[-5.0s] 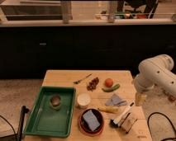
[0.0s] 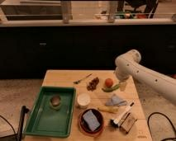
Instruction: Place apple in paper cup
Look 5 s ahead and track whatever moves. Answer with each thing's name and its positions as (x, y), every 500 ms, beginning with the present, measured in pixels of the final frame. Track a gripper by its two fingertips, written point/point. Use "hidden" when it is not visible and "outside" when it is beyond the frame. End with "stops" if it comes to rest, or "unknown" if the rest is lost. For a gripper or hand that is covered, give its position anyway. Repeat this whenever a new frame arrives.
robot's right gripper: (121, 89)/(114, 73) (120, 88)/(112, 73) (119, 88)/(110, 74) (118, 88)/(109, 74) (119, 85)/(108, 72) (119, 84)/(105, 74) (119, 83)/(104, 75) (118, 83)/(102, 76) (116, 83)/(101, 77) (114, 83)/(99, 77) (114, 82)/(99, 77)

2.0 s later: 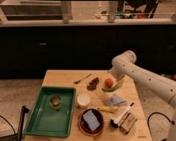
robot's right gripper: (119, 85)/(108, 72) (119, 84)/(105, 74) (119, 83)/(104, 75) (118, 83)/(102, 76) (116, 83)/(101, 77) (114, 83)/(99, 77) (114, 82)/(99, 77) (114, 82)/(99, 77) (113, 83)/(101, 79) (108, 82)/(106, 81) (108, 81)/(107, 81)

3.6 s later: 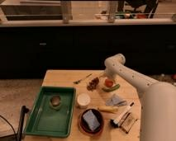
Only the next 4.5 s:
red apple: (109, 83) (109, 82) (110, 81) (110, 81) (111, 80) (111, 80) (111, 79) (112, 79) stops
robot's right gripper: (114, 82)/(99, 77) (112, 83)/(103, 79) (108, 82)/(107, 81) (108, 81)/(107, 81) (109, 81)/(108, 81) (110, 80)/(109, 80) (111, 79)/(110, 79) (111, 78)/(110, 78) (112, 77)/(111, 77) (111, 76)/(110, 76)

